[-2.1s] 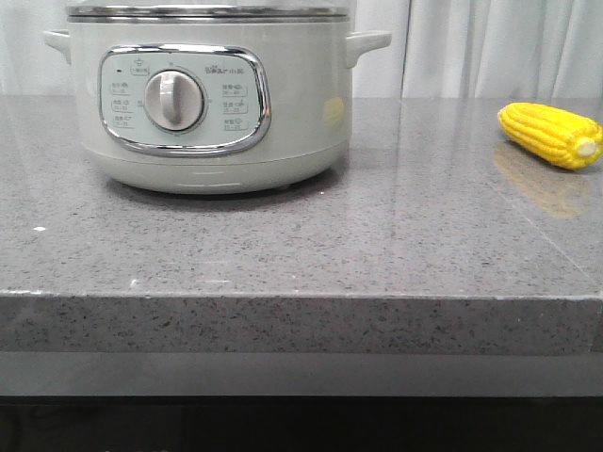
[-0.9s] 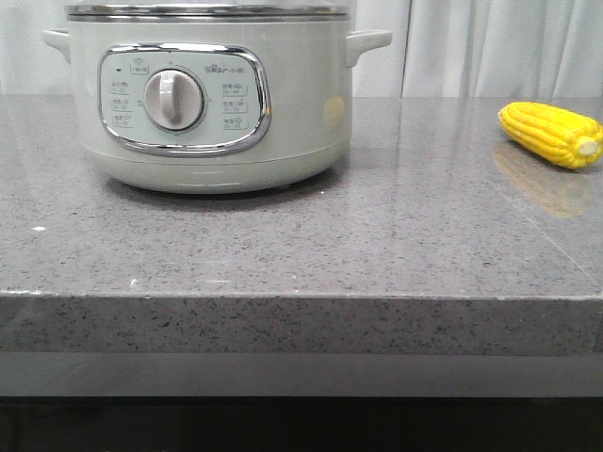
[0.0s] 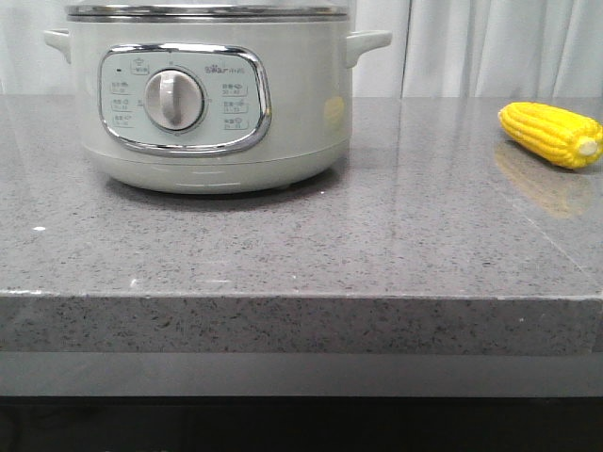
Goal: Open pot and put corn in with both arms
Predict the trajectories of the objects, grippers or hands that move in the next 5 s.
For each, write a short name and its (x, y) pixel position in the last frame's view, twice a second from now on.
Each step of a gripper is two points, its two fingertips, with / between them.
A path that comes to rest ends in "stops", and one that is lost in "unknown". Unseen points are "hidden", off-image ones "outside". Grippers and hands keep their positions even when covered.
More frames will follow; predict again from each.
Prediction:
robot's right gripper: outside outside outside outside outside outside outside outside outside outside (572, 60)/outside

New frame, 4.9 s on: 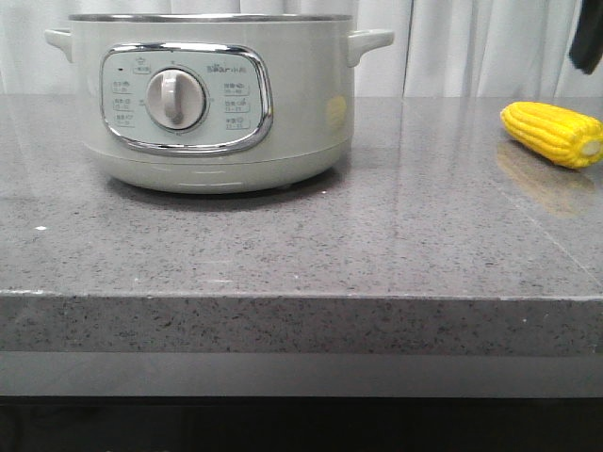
yellow corn cob: (552, 135) (552, 135) hidden hidden hidden hidden hidden (224, 11) hidden hidden hidden
robot's right gripper: (594, 49)/outside (532, 96)/(590, 98) (533, 136)/(573, 137) (538, 24)/(582, 24) outside outside outside (224, 18)/(264, 22) (228, 30)/(277, 32) outside outside

